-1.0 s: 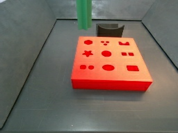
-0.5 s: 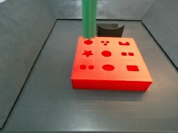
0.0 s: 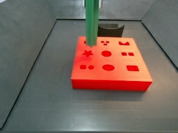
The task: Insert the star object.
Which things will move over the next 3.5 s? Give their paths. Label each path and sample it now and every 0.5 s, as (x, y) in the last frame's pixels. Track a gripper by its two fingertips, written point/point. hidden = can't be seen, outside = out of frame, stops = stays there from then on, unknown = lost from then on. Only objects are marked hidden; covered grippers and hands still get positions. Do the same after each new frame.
green star peg: (92, 21) (92, 29) (92, 31) (89, 31) (88, 32) (88, 37) (89, 44) (89, 46)
robot gripper: (84, 7)/(100, 9) (84, 18)/(99, 19) (85, 20)/(100, 22) (82, 20)/(96, 23) (81, 21)/(95, 25) (82, 27)/(95, 30) (83, 34)/(95, 39) (83, 36)/(95, 40)

